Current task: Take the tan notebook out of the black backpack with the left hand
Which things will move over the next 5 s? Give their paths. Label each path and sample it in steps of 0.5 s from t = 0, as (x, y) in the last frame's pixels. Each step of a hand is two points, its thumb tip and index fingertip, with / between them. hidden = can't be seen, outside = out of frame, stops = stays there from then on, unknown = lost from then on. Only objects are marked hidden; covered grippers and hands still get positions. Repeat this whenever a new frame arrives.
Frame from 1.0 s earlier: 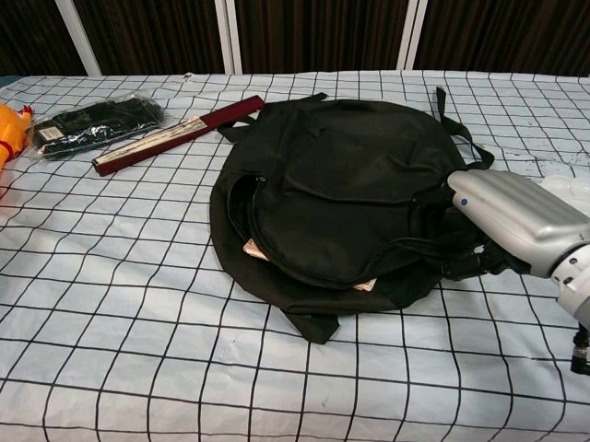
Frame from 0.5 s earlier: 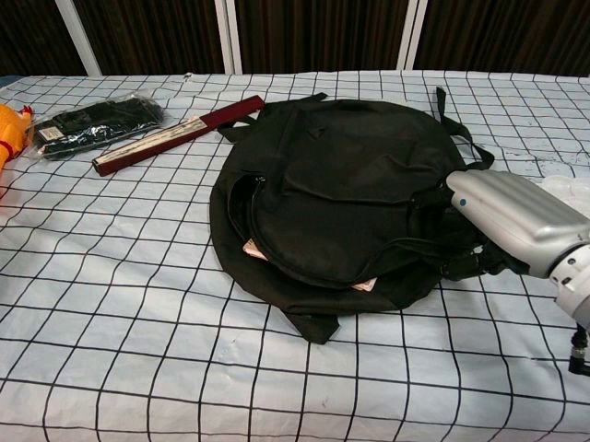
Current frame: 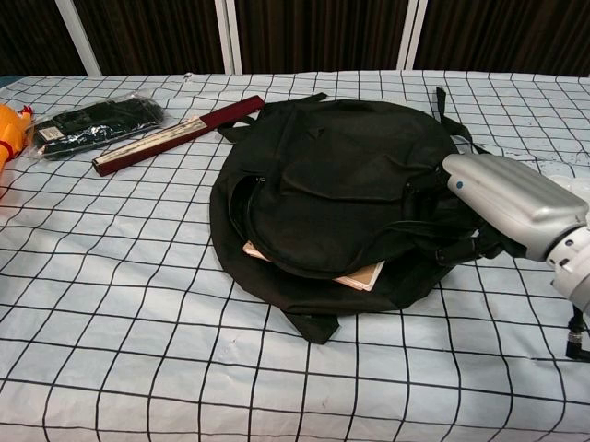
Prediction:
black backpack: (343, 203) (347, 202) (357, 185) (360, 177) (360, 174) (360, 172) (361, 170) (363, 168) (367, 165) (370, 162) (370, 161)
tan spiral notebook: (331, 227) (331, 227) (331, 227) (331, 227) (331, 227) (331, 227) (331, 227) (333, 226) (337, 220) (341, 208) (339, 201)
left robot hand: outside outside (11, 237)/(70, 129) (150, 244)/(212, 152) (224, 266)/(284, 178) (246, 275)/(313, 199) (264, 276)/(330, 205) (277, 271)/(336, 207) (287, 259)/(338, 207) (296, 239)/(336, 195) (292, 223)/(327, 182)
right robot hand: (412, 241)/(406, 219) (407, 170)/(398, 139) (440, 87)/(431, 62) (445, 70)/(435, 40) (446, 66)/(436, 34) (455, 62)/(444, 27) (463, 58)/(450, 22) (466, 55)/(453, 19) (471, 53)/(458, 17) (477, 51)/(463, 16) (479, 52)/(464, 17)

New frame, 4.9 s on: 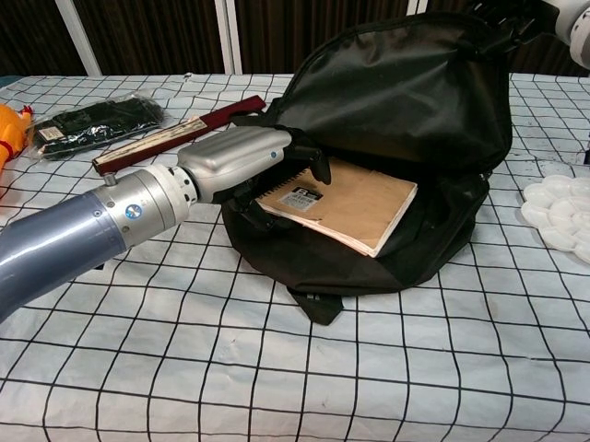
black backpack: (370, 161) (370, 162) (371, 162) (373, 159) (375, 157) (376, 157) (375, 161) (372, 169) (365, 183) (365, 189) (365, 190)
tan spiral notebook: (338, 203) (342, 197) (348, 188) (354, 173) (348, 159) (322, 140) (311, 80) (253, 18) (207, 3) (219, 10) (290, 28)
left robot hand: (291, 226)/(328, 182) (295, 212)/(321, 179) (302, 198)/(317, 175) (311, 176)/(320, 160) (309, 155)/(314, 142) (285, 113)/(285, 98) (261, 24)/(257, 12) outside outside outside outside
right robot hand: (479, 52)/(465, 17) (477, 54)/(463, 18) (477, 54)/(464, 19) (481, 50)/(469, 15) (487, 48)/(474, 13) (491, 47)/(478, 12) (494, 60)/(479, 24) (498, 81)/(479, 44) (488, 151)/(452, 107) (540, 182)/(487, 115) outside

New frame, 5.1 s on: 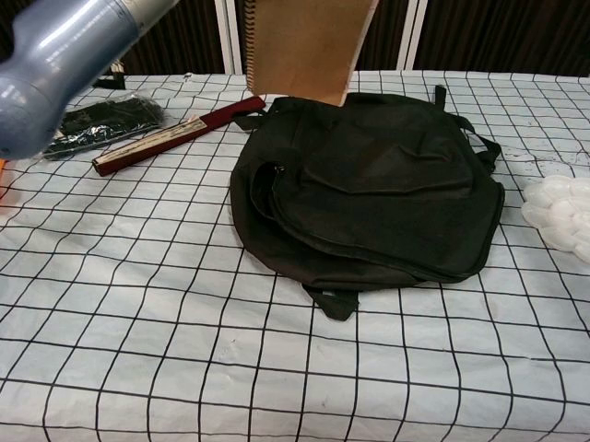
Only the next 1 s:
tan spiral notebook: (308, 33) (343, 104) (317, 193)
left robot hand: outside (325, 79)/(320, 63) (236, 155)/(300, 74)

